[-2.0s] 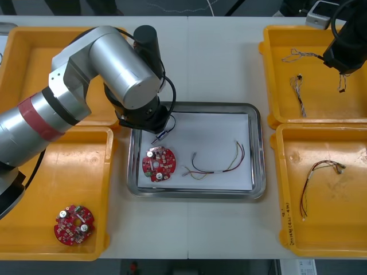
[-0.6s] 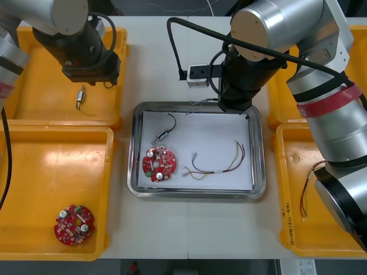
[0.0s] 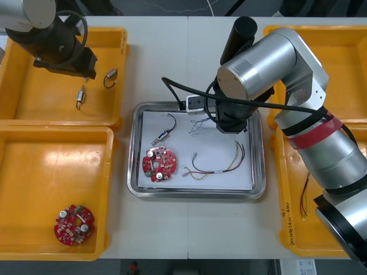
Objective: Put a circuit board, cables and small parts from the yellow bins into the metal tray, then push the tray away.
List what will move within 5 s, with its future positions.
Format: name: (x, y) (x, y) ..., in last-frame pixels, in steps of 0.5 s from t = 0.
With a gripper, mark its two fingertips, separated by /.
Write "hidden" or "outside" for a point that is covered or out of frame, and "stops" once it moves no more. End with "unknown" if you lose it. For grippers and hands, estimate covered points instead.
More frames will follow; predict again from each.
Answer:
small silver motor with wire: (81, 97) (81, 97) (81, 97) (81, 97) (81, 97) (81, 97) (73, 87) (80, 89) (127, 96) (158, 111) (173, 127)
robot's left gripper: (94, 78)/(77, 75) (88, 77)/(71, 76) (92, 83)/(76, 82) (91, 95)/(75, 94) (88, 102)/(83, 102) (86, 101)/(82, 100) (79, 91)/(75, 90) (90, 94)/(85, 92) (135, 99)/(130, 97) (177, 121)/(172, 119) (180, 132)/(175, 130)
robot's right gripper: (222, 119)/(222, 119) (223, 127)/(223, 126) (223, 134)/(222, 117) (224, 130)/(222, 112) (242, 130)/(242, 111) (282, 114)/(288, 95) (337, 118)/(349, 101) (363, 132)/outside (352, 150)/outside (346, 163)/outside (344, 166)/(366, 165)

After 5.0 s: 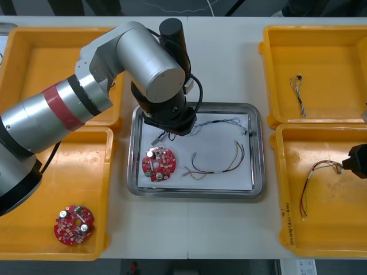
small silver motor with wire: (173, 127) (174, 137) stops
robot's left gripper: (180, 132)/(175, 130) (180, 142)/(176, 140) (186, 144)/(170, 138) (186, 140)/(169, 134) (171, 116)/(152, 112) (130, 96)/(109, 93) (86, 109)/(65, 108) (48, 126)/(26, 127) (32, 138)/(9, 141) (28, 146)/(4, 149) (28, 146)/(4, 150)
robot's right gripper: (344, 166)/(366, 165) (344, 166)/(366, 165) (346, 166)/outside (346, 166)/outside (349, 164)/outside (340, 154)/(359, 147) (285, 143)/(299, 128) (230, 169)/(238, 150) (203, 194)/(206, 173) (197, 199)/(198, 179) (196, 202)/(197, 183)

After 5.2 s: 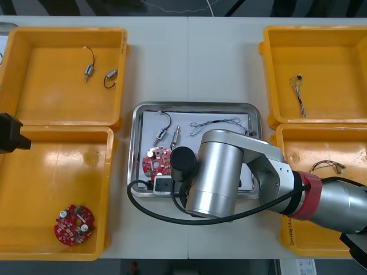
grey wire cable: (221, 125) (221, 122) (222, 115) (220, 104) (219, 94) (217, 83) (223, 69) (221, 60) (219, 54) (217, 47) (216, 42)
small silver motor with wire: (175, 138) (176, 133) (177, 125) (176, 115) (176, 105) (175, 95) (181, 79) (180, 68) (179, 61) (178, 54) (177, 50)
small silver motor with wire: (162, 131) (163, 127) (165, 118) (164, 108) (163, 99) (163, 89) (169, 72) (169, 62) (168, 55) (166, 49) (165, 45)
round red circuit board: (159, 164) (159, 159) (160, 150) (160, 139) (160, 128) (160, 117) (165, 100) (165, 88) (163, 81) (162, 74) (162, 70)
red, black and yellow cable: hidden (215, 161) (215, 152) (214, 140) (213, 129) (212, 117) hidden hidden hidden hidden hidden
metal tray with white liner: (196, 150) (197, 146) (197, 137) (196, 126) (195, 115) (194, 103) (199, 87) (198, 76) (195, 69) (194, 62) (194, 58)
robot's right gripper: (196, 202)/(197, 183) (196, 193)/(196, 188) (195, 183)/(196, 178) (192, 171)/(192, 166) (193, 160)/(192, 155) (195, 146)/(195, 141) (200, 125)/(201, 120) (197, 114)/(197, 110) (193, 105)/(194, 101) (192, 98)/(192, 94) (194, 94)/(194, 88)

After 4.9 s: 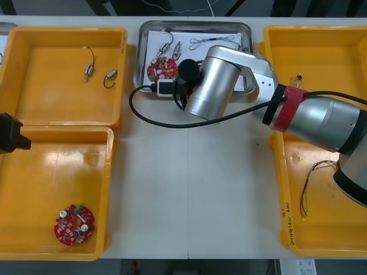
robot's right gripper: (193, 93)/(194, 89) (191, 99)/(193, 82) (185, 104)/(190, 86) (221, 120)/(229, 100) (272, 124)/(287, 107) (339, 142)/(361, 134) (350, 156)/outside (355, 150)/outside (356, 145)/outside (353, 144)/outside (352, 145)/outside

